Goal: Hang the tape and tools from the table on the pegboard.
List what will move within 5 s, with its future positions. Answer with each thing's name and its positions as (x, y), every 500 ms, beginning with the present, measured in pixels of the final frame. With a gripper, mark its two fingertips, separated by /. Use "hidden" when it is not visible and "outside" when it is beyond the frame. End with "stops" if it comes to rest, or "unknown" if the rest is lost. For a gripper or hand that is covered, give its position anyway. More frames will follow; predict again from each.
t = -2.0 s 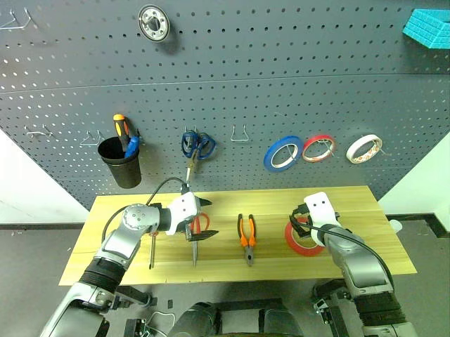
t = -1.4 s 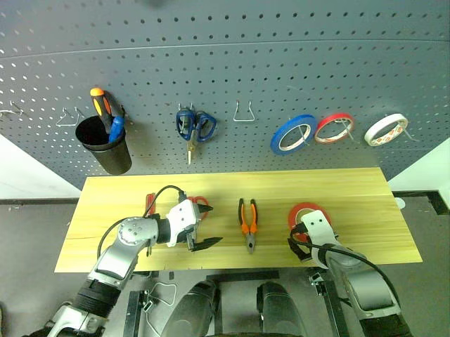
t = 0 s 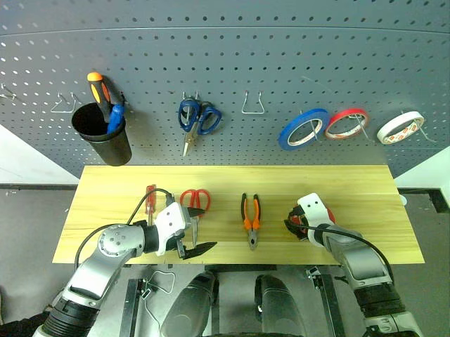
large red tape roll: (312, 220) (340, 216) (376, 211) (413, 200) (402, 160) (392, 121) (363, 129) (356, 135) (340, 128) (334, 124) (332, 121)
red-handled screwdriver: (150, 214) (151, 215) (149, 216) (146, 218) stops
left gripper: (206, 211)/(217, 242) (209, 205)/(220, 236) (213, 197)/(224, 229) (219, 184)/(230, 218) (223, 159)/(235, 196) (226, 134)/(240, 173) (231, 132)/(246, 171) (231, 131)/(247, 171) (231, 131)/(247, 170) (232, 129)/(248, 169) (209, 179)/(222, 215)
right gripper: (285, 222)/(296, 211) (312, 218)/(322, 213) (344, 213)/(357, 211) (375, 201)/(391, 202) (364, 168)/(381, 166) (353, 134)/(371, 131) (331, 141)/(347, 136) (326, 144)/(341, 140) (314, 138)/(327, 134) (304, 142)/(331, 134) (293, 213)/(313, 204)

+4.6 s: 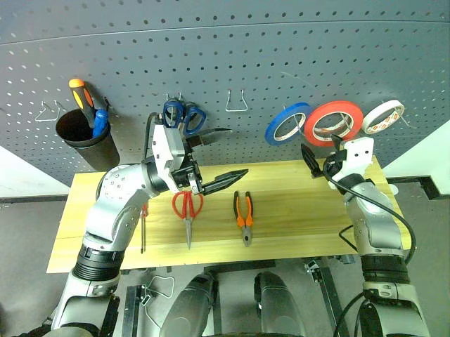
large red tape roll: (334, 124) (331, 120) (343, 122) (348, 115) (351, 103) (353, 98) (355, 98) (356, 98) (360, 100) (372, 106) (366, 109)
orange and black pliers: (245, 218) (243, 217) (248, 216) (246, 212) (244, 208) (244, 205) (249, 206) (253, 208) (273, 199) (294, 182) (297, 164)
red-handled scissors: (188, 213) (187, 213) (191, 209) (188, 206) (184, 202) (181, 201) (182, 201) (182, 201) (184, 200) (190, 199) (190, 200)
red-handled screwdriver: (143, 219) (142, 219) (146, 214) (142, 211) (136, 208) (132, 207) (132, 207) (132, 207) (134, 206) (141, 202) (142, 203)
left gripper: (233, 129)/(249, 169) (202, 192)/(216, 226) (172, 210)/(190, 237) (175, 211)/(193, 240) (177, 218)/(196, 247) (178, 221)/(196, 250) (181, 210)/(200, 241) (184, 199)/(204, 232) (181, 199)/(200, 232) (178, 188)/(196, 221) (177, 176)/(197, 210)
right gripper: (302, 144)/(333, 135) (291, 230)/(308, 222) (244, 214)/(258, 203) (235, 212)/(242, 197) (231, 212)/(238, 198) (236, 212)/(239, 198) (241, 213)/(249, 200) (246, 214)/(259, 203) (264, 207)/(282, 195) (283, 193)/(303, 178) (285, 179)/(308, 160)

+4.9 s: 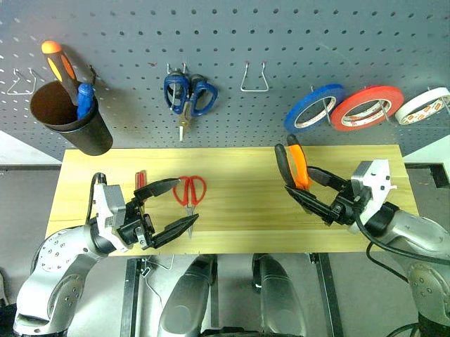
large red tape roll: (367, 108) (362, 112) (364, 113) (357, 111) (352, 109) (349, 109) (346, 108) (346, 108) (353, 110) (362, 114) (364, 115)
orange and black pliers: (297, 173) (299, 131) (280, 48) (271, 42) (261, 36) (250, 42) (243, 54) (242, 64) (249, 65) (259, 66) (262, 66)
left gripper: (181, 180)/(199, 214) (165, 162)/(188, 192) (162, 158)/(188, 186) (165, 160)/(191, 188) (167, 161)/(192, 190) (167, 163)/(192, 191) (166, 164)/(192, 192) (172, 173)/(197, 203) (174, 191)/(201, 216) (160, 198)/(195, 204) (176, 212)/(210, 218)
right gripper: (285, 186)/(307, 168) (284, 153)/(311, 128) (258, 63)/(297, 42) (249, 46)/(288, 31) (239, 36)/(278, 23) (229, 42)/(265, 32) (221, 55)/(258, 42) (225, 96)/(260, 74) (243, 165)/(268, 134) (252, 208)/(270, 175) (262, 220)/(278, 186)

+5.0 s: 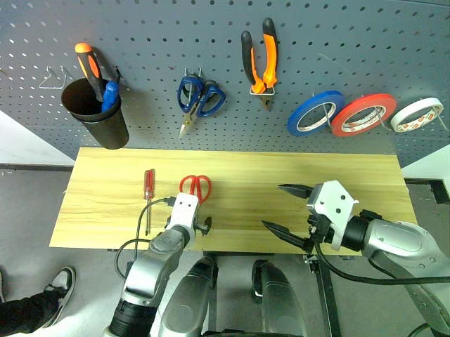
large red tape roll: (364, 115) (361, 114) (358, 115) (350, 115) (342, 112) (343, 112) (344, 113) (346, 113) (342, 117) (338, 119) (337, 121)
orange and black pliers: (262, 66) (258, 66) (256, 68) (249, 71) (241, 71) (241, 71) (242, 71) (243, 72) (241, 79) (240, 82) (240, 85)
red-handled scissors: (195, 199) (195, 199) (195, 199) (194, 200) (196, 198) (199, 195) (207, 186) (216, 176) (224, 173) (190, 154) (175, 140)
red-handled screwdriver: (148, 199) (147, 201) (147, 201) (145, 204) (141, 207) (141, 207) (142, 208) (142, 208) (143, 211) (144, 213) (146, 214)
left gripper: (176, 212)/(210, 218) (178, 206)/(212, 210) (179, 206)/(211, 209) (184, 205)/(206, 208) (193, 203)/(197, 203) (195, 200)/(200, 201) (201, 192)/(206, 194) (207, 185)/(212, 187) (211, 180)/(216, 183) (177, 162)/(184, 165) (162, 150)/(168, 153)
right gripper: (262, 220)/(278, 186) (263, 222)/(281, 187) (264, 223)/(282, 187) (265, 222)/(284, 187) (266, 220)/(286, 186) (266, 218)/(287, 183) (269, 214)/(290, 178) (271, 210)/(294, 173) (271, 206)/(293, 168) (278, 201)/(304, 159) (276, 199)/(301, 155)

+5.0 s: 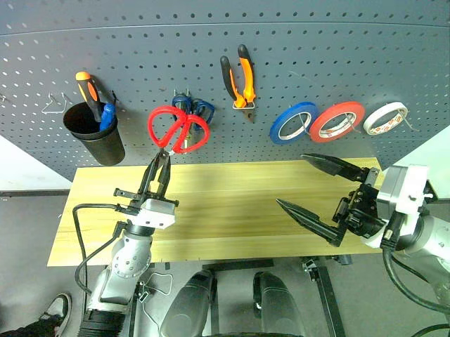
large red tape roll: (337, 121) (337, 121) (337, 121) (337, 121) (337, 121) (335, 121) (336, 121) (341, 116) (351, 105) (346, 97) (345, 93)
orange and black pliers: (240, 85) (240, 85) (240, 85) (239, 85) (241, 85) (239, 85) (240, 84) (242, 77) (244, 60) (233, 53) (229, 51)
red-handled scissors: (175, 140) (180, 138) (185, 133) (191, 128) (188, 126) (185, 126) (187, 125) (185, 118) (179, 110) (168, 107) (165, 105)
red-handled screwdriver: (146, 214) (146, 214) (146, 214) (146, 214) (146, 214) (144, 214) (145, 214) (142, 210) (139, 206) (132, 207) (131, 207)
left gripper: (162, 150)/(168, 153) (167, 148)/(174, 151) (172, 144)/(178, 147) (178, 139)/(184, 142) (177, 139)/(187, 143) (156, 167)/(174, 173) (123, 185)/(152, 187) (109, 195)/(143, 196) (114, 197)/(147, 197) (112, 196)/(141, 194) (127, 201)/(134, 200)
right gripper: (276, 199)/(301, 155) (275, 200)/(299, 156) (274, 200)/(299, 156) (274, 200)/(299, 154) (274, 198)/(301, 149) (273, 200)/(300, 152) (271, 208)/(294, 159) (273, 220)/(289, 170) (280, 230)/(290, 177) (283, 231)/(293, 178) (285, 233)/(295, 180)

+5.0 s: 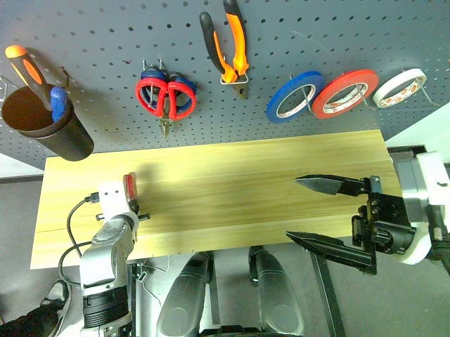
large red tape roll: (345, 93) (347, 93) (353, 109) (342, 126) (342, 133) (354, 139) (361, 143) (358, 141) (340, 131) (336, 127) (336, 127)
orange and black pliers: (229, 51) (231, 50) (247, 65) (247, 88) (253, 97) (265, 101) (274, 101) (269, 100) (249, 95) (244, 92) (244, 92)
red-handled scissors: (165, 105) (165, 105) (184, 111) (199, 124) (197, 129) (212, 130) (221, 130) (218, 130) (200, 128) (191, 128) (190, 128)
red-handled screwdriver: (131, 207) (145, 198) (157, 188) (181, 169) (160, 173) (130, 132) (98, 71) (109, 54) (115, 73) (106, 97) (86, 113)
left gripper: (127, 201)/(134, 200) (143, 192)/(148, 192) (155, 183)/(162, 184) (179, 169)/(186, 172) (157, 174)/(165, 176) (121, 136)/(135, 138) (87, 69)/(108, 71) (98, 54)/(118, 57) (105, 77)/(122, 77) (97, 102)/(115, 103) (54, 84)/(110, 82)
right gripper: (285, 233)/(295, 180) (281, 229)/(291, 178) (271, 204)/(288, 159) (271, 192)/(292, 147) (274, 186)/(295, 143) (272, 184)/(289, 142) (274, 181)/(290, 135) (276, 189)/(291, 145) (281, 194)/(294, 148) stops

